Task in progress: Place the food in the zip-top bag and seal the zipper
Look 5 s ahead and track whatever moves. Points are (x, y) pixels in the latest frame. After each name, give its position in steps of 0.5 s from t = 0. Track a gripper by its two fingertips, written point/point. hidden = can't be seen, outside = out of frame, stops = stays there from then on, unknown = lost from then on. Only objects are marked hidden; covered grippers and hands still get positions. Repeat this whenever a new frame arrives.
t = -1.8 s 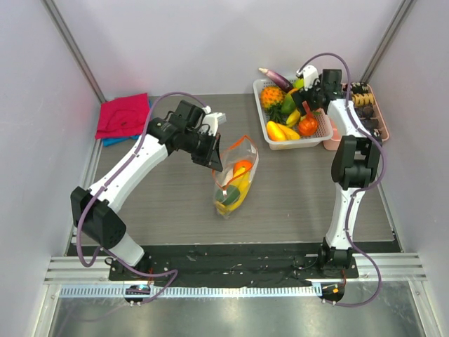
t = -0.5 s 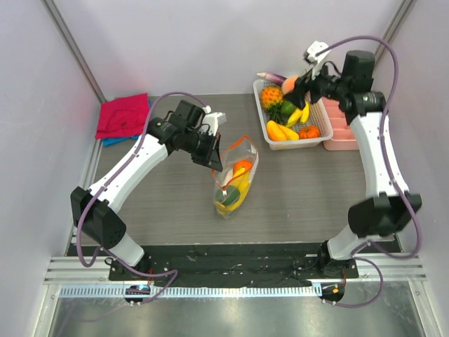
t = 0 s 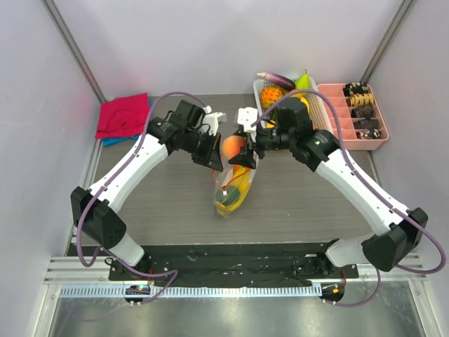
clear zip-top bag with orange zipper: (236, 177) (236, 177) (236, 177) (239, 175) (249, 171) (253, 174) (249, 167) (250, 172) (248, 182) (248, 186) (248, 188)
peach: (234, 147) (233, 161) (236, 174) (235, 170) (243, 166) (247, 168) (243, 160) (246, 164) (248, 174) (249, 178) (246, 180)
yellow banana: (236, 192) (236, 193) (236, 194) (240, 193) (251, 190) (254, 194) (250, 186) (248, 192) (243, 199) stops
green avocado: (228, 194) (228, 195) (228, 195) (230, 192) (241, 187) (244, 191) (239, 182) (238, 186) (234, 193) stops
orange fruit: (243, 168) (243, 168) (244, 168) (251, 168) (270, 169) (276, 174) (269, 167) (270, 175) (265, 185) (265, 189) (266, 191)
robot's left gripper: (223, 169)/(223, 169) (222, 169)/(223, 170) (222, 168)/(223, 168) (224, 167)/(224, 168) (234, 161)/(239, 164) (193, 177)/(207, 192) (217, 180)/(228, 194) (227, 174)/(227, 174) (226, 191)/(226, 191) (229, 189)/(229, 189) (229, 188)/(229, 188)
robot's right gripper: (229, 159)/(232, 137) (230, 172)/(232, 144) (254, 132)/(268, 124) (249, 162)/(253, 164) (250, 165)/(250, 165) (256, 159)/(256, 159) (256, 151)/(256, 151) (256, 155)/(256, 155) (265, 174)/(277, 161) (247, 185)/(247, 159) (230, 184)/(226, 167)

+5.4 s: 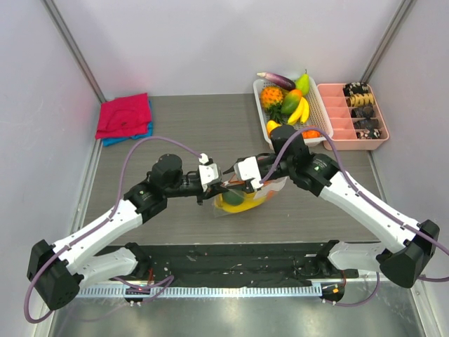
clear zip-top bag with orange zipper: (248, 190) (246, 191) (243, 192) (236, 192) (233, 187) (233, 185) (240, 186) (236, 185) (232, 185) (217, 172) (231, 128)
peach: hidden hidden (239, 185) (235, 183) (234, 179) (235, 179) (238, 183) (234, 183) (230, 187) (217, 177) (232, 130)
yellow banana: (242, 202) (239, 202) (235, 204) (228, 205) (224, 201) (223, 199) (234, 201) (234, 199) (232, 199) (223, 189) (240, 138)
green avocado: (234, 195) (231, 194) (227, 196) (221, 195) (216, 189) (214, 187) (224, 194) (222, 196) (220, 199) (215, 195) (236, 144)
orange fruit: (267, 192) (266, 193) (261, 196) (255, 197) (251, 194) (250, 193) (262, 190) (258, 183) (253, 178) (228, 161) (233, 114)
robot's left gripper: (229, 189)/(229, 189) (227, 186)/(227, 186) (223, 185)/(223, 185) (219, 183)/(219, 184) (209, 177)/(209, 177) (203, 174)/(203, 174) (201, 165)/(209, 180) (227, 156)/(233, 166) (235, 175)/(237, 177) (214, 162)/(214, 162) (232, 114)/(233, 114)
robot's right gripper: (226, 187)/(223, 173) (225, 180)/(224, 179) (226, 177)/(226, 176) (232, 172)/(232, 171) (256, 163)/(256, 162) (279, 165)/(279, 164) (278, 159)/(278, 158) (267, 152)/(267, 151) (258, 151)/(258, 151) (253, 152)/(267, 128) (279, 124)/(302, 116)

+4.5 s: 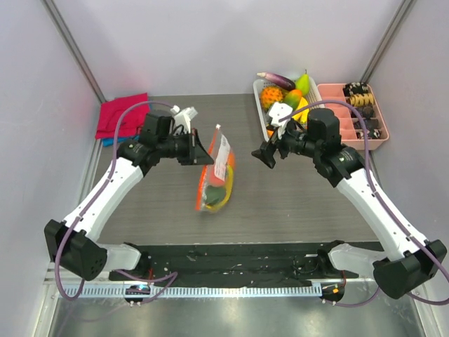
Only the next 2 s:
clear zip-top bag with orange zipper: (217, 172) (231, 126) (219, 134) (208, 154) (208, 155)
peach: (217, 177) (232, 128) (215, 138) (200, 160) (199, 161)
yellow banana: (223, 189) (241, 136) (230, 130) (217, 147) (216, 148)
green avocado: (215, 194) (236, 142) (229, 139) (218, 159) (217, 161)
orange fruit: (227, 161) (233, 113) (210, 118) (195, 137) (194, 138)
white radish with green leaves: hidden hidden (222, 124) (217, 134) (216, 135)
robot's left gripper: (214, 161)/(214, 161) (232, 114)/(233, 114) (206, 131)/(206, 131) (186, 171)/(194, 157) (170, 167)/(190, 157)
robot's right gripper: (253, 152)/(267, 128) (279, 124)/(302, 116) (282, 126)/(305, 118) (280, 129)/(301, 120) (283, 134)/(305, 128)

